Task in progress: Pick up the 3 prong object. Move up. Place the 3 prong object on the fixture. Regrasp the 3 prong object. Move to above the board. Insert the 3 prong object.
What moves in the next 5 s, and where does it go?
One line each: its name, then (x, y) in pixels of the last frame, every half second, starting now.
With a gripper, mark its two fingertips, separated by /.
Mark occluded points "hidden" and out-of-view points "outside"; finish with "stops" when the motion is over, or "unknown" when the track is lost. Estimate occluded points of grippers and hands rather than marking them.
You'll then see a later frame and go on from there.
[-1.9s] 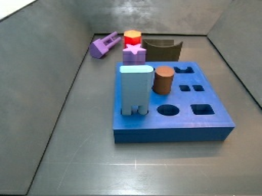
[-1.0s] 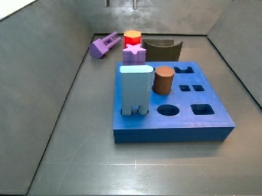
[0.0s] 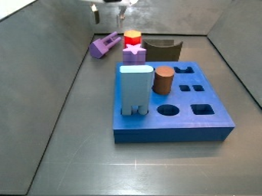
purple three-prong object: (104, 45) (104, 45) (104, 45) (104, 45) (103, 45) (102, 45) (102, 45) (102, 38) (101, 28) (99, 16) (99, 7)
gripper: (120, 28)/(100, 25) (116, 39)/(98, 34) (113, 48)/(95, 44) (106, 54)/(89, 49) (103, 53)/(93, 50) (102, 53)/(94, 51) (101, 53)/(94, 51) (101, 46)/(93, 44) (100, 36)/(92, 34) (99, 24)/(91, 22) (97, 9)/(88, 7)

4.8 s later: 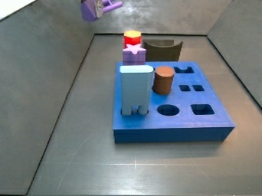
purple three-prong object: (98, 8) (100, 5) (102, 1) (110, 1) (119, 2) (133, 4) (148, 7) (162, 10) (164, 18) (163, 27) (164, 32)
gripper: (98, 15)/(89, 13) (98, 2)/(88, 1) (108, 0)/(95, 1) outside/(104, 0) (127, 1)/(114, 2) (142, 6)/(129, 7) (158, 8)/(144, 9) (174, 8)/(161, 9) (176, 8)/(162, 8) (172, 31)/(159, 30) (171, 38)/(159, 38)

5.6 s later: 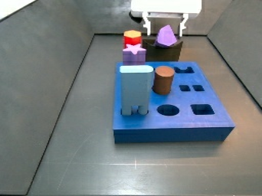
gripper: (179, 38)/(152, 37) (185, 17)/(155, 17) outside outside outside outside outside outside outside outside (181, 16)/(153, 16)

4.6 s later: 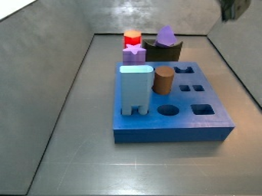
purple three-prong object: (165, 39) (165, 39) hidden hidden (168, 22) (171, 2) hidden hidden hidden (130, 0) (128, 1)
gripper: outside (181, 20)/(153, 20) (178, 37)/(152, 38) (171, 45)/(159, 45) (173, 29)/(162, 29) (176, 7)/(164, 6) outside outside outside outside outside

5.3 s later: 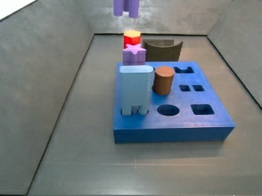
purple three-prong object: (126, 1) (130, 1) (134, 1) (139, 1) (148, 1) (158, 1) (161, 6) (163, 16) (162, 26) (160, 35) (160, 37)
gripper: outside outside outside outside outside outside outside (170, 0)/outside (168, 20)/(156, 15) (165, 32)/(155, 27) (162, 37)/(154, 31)

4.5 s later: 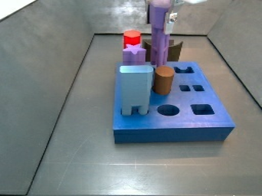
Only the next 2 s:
purple three-prong object: (160, 35) (160, 37) (160, 39) stops
gripper: (165, 32)/(155, 27) (162, 37)/(154, 31) (162, 38)/(154, 32) (166, 38)/(155, 32) (163, 40)/(153, 34)

